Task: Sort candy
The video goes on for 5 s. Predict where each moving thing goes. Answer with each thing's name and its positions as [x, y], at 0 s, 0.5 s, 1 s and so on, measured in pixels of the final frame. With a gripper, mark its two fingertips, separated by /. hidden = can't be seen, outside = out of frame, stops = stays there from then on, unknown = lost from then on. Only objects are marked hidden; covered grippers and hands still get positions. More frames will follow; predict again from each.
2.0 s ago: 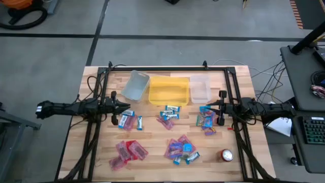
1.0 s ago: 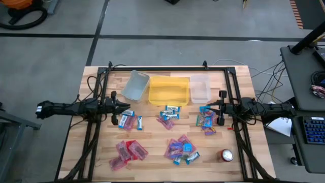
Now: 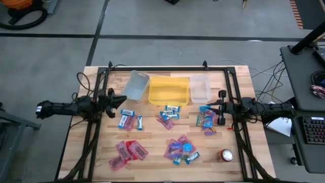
blue and white candy bar: [123, 121] [123, 121] [123, 121] [123, 121] [123, 121] [123, 121] [123, 122] [127, 124] [158, 101] hidden hidden
robot's left gripper: [127, 97]/[127, 98] [125, 106]/[125, 106] [119, 114]/[120, 114] [122, 116]/[126, 118] [121, 118]/[125, 120] [122, 120]/[125, 121] [123, 121]/[125, 122] [132, 124]/[133, 125] [159, 98]/[160, 100] [163, 92]/[163, 94] [163, 90]/[163, 94]
robot's right gripper: [205, 108]/[205, 107] [209, 103]/[209, 102] [212, 101]/[212, 100] [210, 102]/[210, 100] stops

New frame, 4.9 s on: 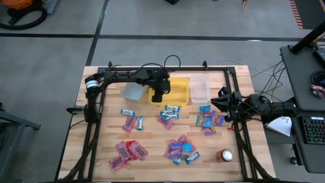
blue candy packet: [205, 110] [205, 110] hidden hidden hidden hidden hidden hidden hidden hidden [162, 102]
robot's left gripper: [164, 90]/[163, 94] [164, 94]/[163, 98] [160, 91]/[160, 96] [153, 92]/[153, 97] [153, 92]/[153, 96] [153, 92]/[153, 96] [153, 92]/[153, 96] [153, 92]/[153, 96] [153, 92]/[153, 96] [153, 92]/[153, 96] [149, 93]/[148, 98]
robot's right gripper: [209, 103]/[208, 101] [203, 102]/[203, 101] [203, 109]/[203, 108] [204, 116]/[206, 114] [202, 117]/[207, 114] [201, 115]/[204, 113] [199, 115]/[199, 115] [195, 114]/[195, 114] [193, 116]/[198, 113] [193, 116]/[194, 115] [177, 112]/[177, 111]

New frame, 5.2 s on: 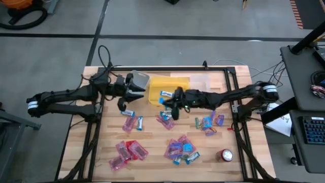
blue candy packet: [162, 102] [146, 89] [140, 83] [139, 86] [138, 89] [137, 91] stops
robot's left gripper: [145, 91]/[144, 95] [141, 89]/[140, 94] [141, 90]/[140, 95] [141, 90]/[140, 94] [141, 90]/[140, 95] [139, 99]/[139, 103] [129, 117]/[131, 120] [125, 124]/[128, 127] [126, 123]/[131, 128] [127, 124]/[131, 127] [129, 126]/[130, 127]
robot's right gripper: [162, 102]/[162, 102] [146, 90]/[146, 89] [141, 83]/[141, 83] [137, 82]/[137, 81] [136, 85]/[138, 80] [146, 89]/[148, 83] [168, 98]/[169, 92] [176, 106]/[176, 100] [176, 108]/[176, 102] stops

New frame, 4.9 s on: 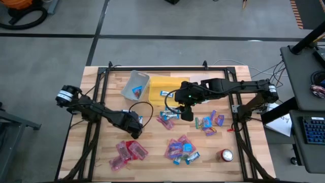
pink candy packet: hidden hidden [156, 121] [158, 123] [161, 118] [166, 108] hidden hidden hidden [198, 91] [198, 91]
robot's left gripper: [130, 126]/[130, 127] [138, 127]/[138, 127] [152, 123]/[152, 123] [158, 124]/[158, 124] [160, 119]/[160, 121] [155, 109]/[155, 114] [149, 104]/[149, 110] [144, 100]/[145, 105] [144, 101]/[145, 106] [145, 105]/[147, 109] [137, 117]/[140, 120]
robot's right gripper: [176, 109]/[177, 102] [175, 115]/[174, 108] [162, 122]/[160, 115] [162, 120]/[161, 114] [162, 117]/[162, 117] [174, 101]/[174, 101] [198, 84]/[198, 84] [197, 85]/[198, 85] [197, 84]/[198, 81] [192, 89]/[194, 86] [187, 109]/[189, 106]

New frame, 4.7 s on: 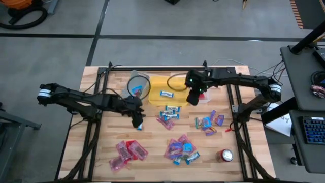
blue and white candy bar: [140, 123] hidden hidden hidden hidden hidden [162, 86] hidden hidden [166, 86] [166, 86]
robot's left gripper: [143, 112]/[145, 116] [137, 117]/[141, 120] [139, 119]/[142, 122] [139, 120]/[141, 122] [146, 118]/[146, 119] [159, 88]/[159, 89] [163, 89]/[163, 89] [170, 86]/[169, 87] [169, 87]/[169, 87] [166, 86]/[166, 91] [167, 89]/[167, 94]
robot's right gripper: [190, 95]/[191, 92] [187, 116]/[188, 111] [188, 117]/[190, 112] [188, 117]/[190, 112] [188, 115]/[189, 109] [189, 97]/[190, 91] [192, 94]/[193, 89] [193, 98]/[194, 93] [191, 97]/[193, 92] [190, 96]/[192, 92] [188, 99]/[191, 94]

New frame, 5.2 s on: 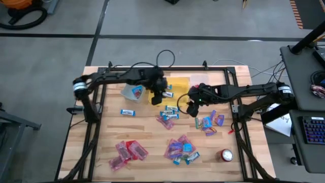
pink candy packet: [166, 122] [166, 122] [166, 122] [166, 122] [166, 122] [166, 122] [165, 122] [164, 122] [164, 124] [173, 111] [193, 89]
robot's left gripper: [165, 93]/[165, 97] [148, 104]/[150, 109] [138, 121]/[140, 125] [142, 130]/[143, 135] [151, 130]/[150, 135] [144, 127]/[143, 133] [142, 118]/[141, 124] [140, 115]/[139, 122] stops
robot's right gripper: [187, 103]/[189, 99] [183, 109]/[184, 104] [180, 113]/[181, 108] [180, 121]/[181, 116] [179, 126]/[180, 121] [170, 131]/[171, 126] [166, 127]/[169, 121] [166, 127]/[168, 123] [168, 126]/[168, 126] [174, 116]/[174, 116] [201, 87]/[201, 87]

